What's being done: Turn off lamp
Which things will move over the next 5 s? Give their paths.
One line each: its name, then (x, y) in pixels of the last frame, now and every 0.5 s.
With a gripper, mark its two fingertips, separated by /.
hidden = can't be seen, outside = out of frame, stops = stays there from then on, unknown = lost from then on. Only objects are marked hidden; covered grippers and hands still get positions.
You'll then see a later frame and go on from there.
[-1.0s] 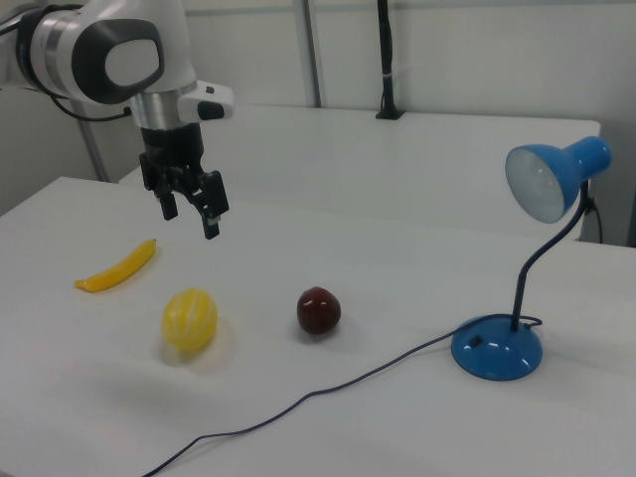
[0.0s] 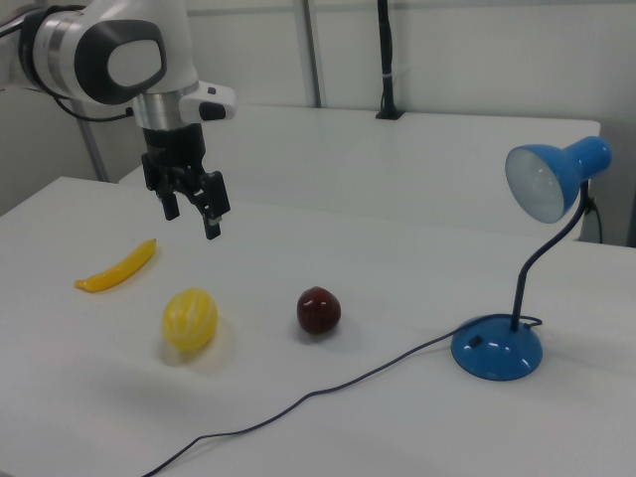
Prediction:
black two-finger gripper: (172, 218)/(214, 236) (207, 223)/(234, 235) (242, 229)/(254, 233) (301, 246)/(306, 247) (386, 277)/(391, 277) (423, 305)/(428, 305) (460, 334)/(465, 333) (472, 344)/(477, 343) stops

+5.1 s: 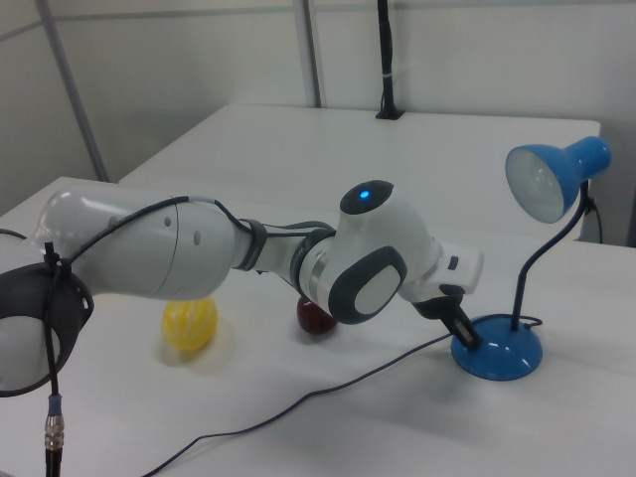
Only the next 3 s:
black two-finger gripper: (472, 348)/(477, 347) (443, 332)/(448, 332) (413, 316)/(418, 316) (384, 300)/(389, 301) (281, 255)/(286, 256) (208, 246)/(215, 249) (169, 232)/(195, 244)

